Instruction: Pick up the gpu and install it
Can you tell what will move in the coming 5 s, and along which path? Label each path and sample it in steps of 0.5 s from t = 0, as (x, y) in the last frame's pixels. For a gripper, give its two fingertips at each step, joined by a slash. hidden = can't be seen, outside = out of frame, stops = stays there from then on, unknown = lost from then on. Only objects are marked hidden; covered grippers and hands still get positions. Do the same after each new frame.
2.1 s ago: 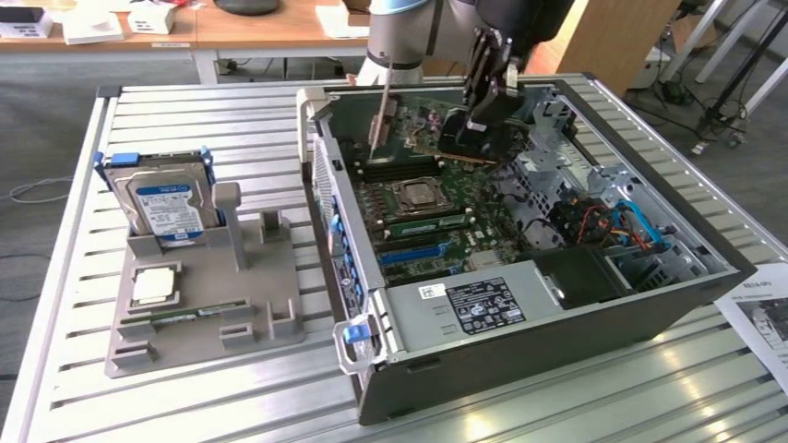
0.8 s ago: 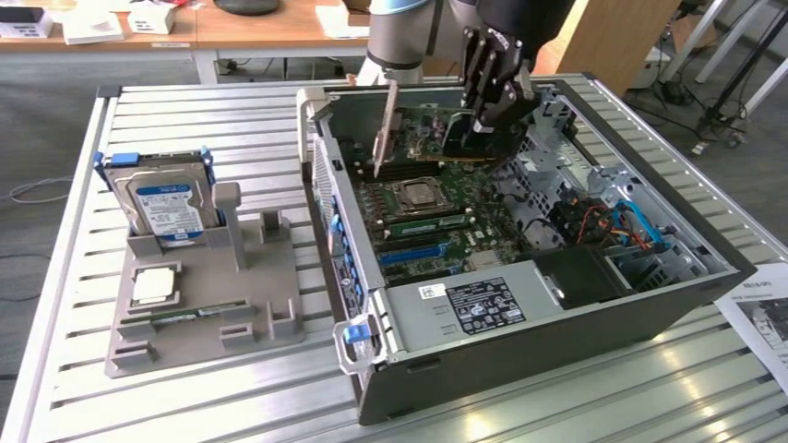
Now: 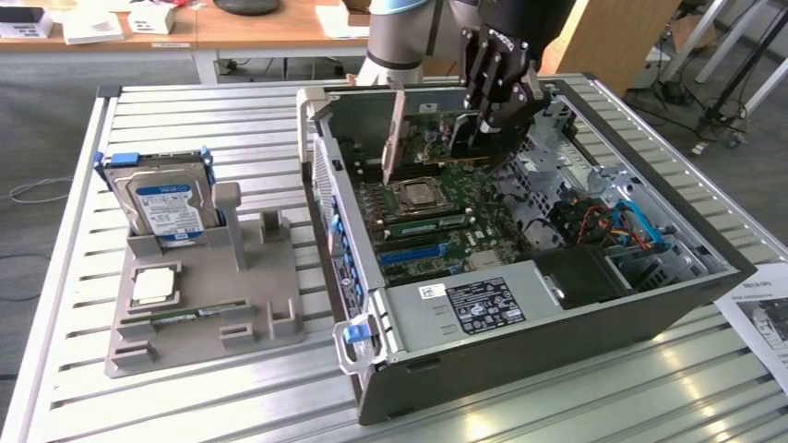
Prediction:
graphics card: (451, 137) (453, 139) (453, 139) (453, 141) (452, 144) (450, 147) (450, 149) (448, 153) (446, 157) (445, 163) (443, 170)
black robot gripper: (488, 130)/(483, 121) (490, 132)/(484, 122) (490, 132)/(484, 122) (489, 134)/(483, 124) (488, 137)/(481, 127) (485, 141)/(480, 131) (483, 144)/(478, 134) (481, 149)/(476, 139) (478, 154)/(474, 144) (475, 161)/(471, 151) (473, 168)/(469, 159)

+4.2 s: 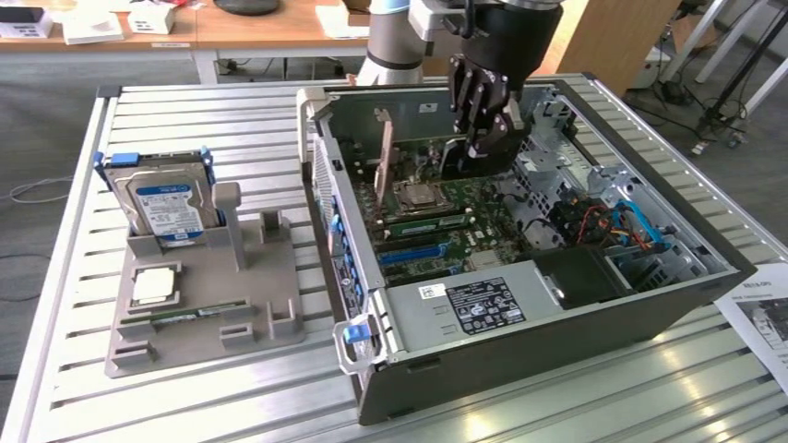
graphics card: (446, 159) (444, 166) (443, 173) (441, 180) (439, 187) (438, 193) (436, 199) (434, 205) (432, 211) (430, 217) (429, 219)
black robot gripper: (477, 156)/(473, 146) (474, 164)/(471, 154) (472, 171)/(468, 162) (470, 179)/(466, 169) (468, 186)/(465, 176) (466, 192)/(462, 182) (464, 199)/(460, 189) (462, 205)/(458, 195) (459, 210)/(455, 200) (457, 215)/(453, 206) (456, 218)/(452, 208)

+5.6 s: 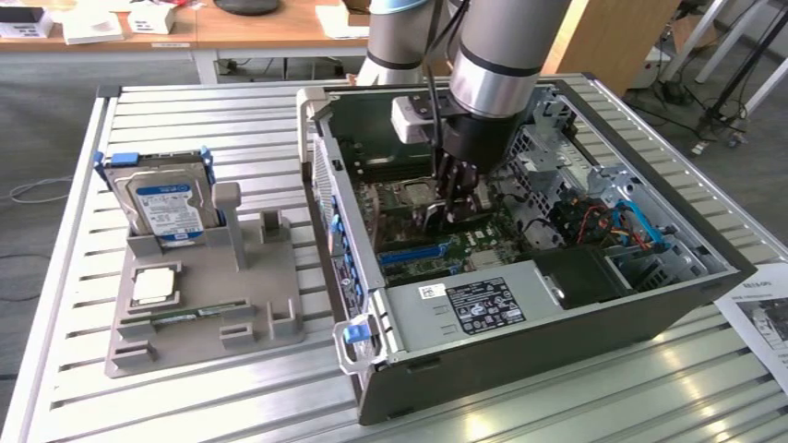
black robot gripper: (454, 220)/(451, 210) (452, 225)/(448, 215) (449, 227)/(445, 217) (446, 228)/(442, 218) (445, 228)/(441, 218) (444, 228)/(440, 218) stops

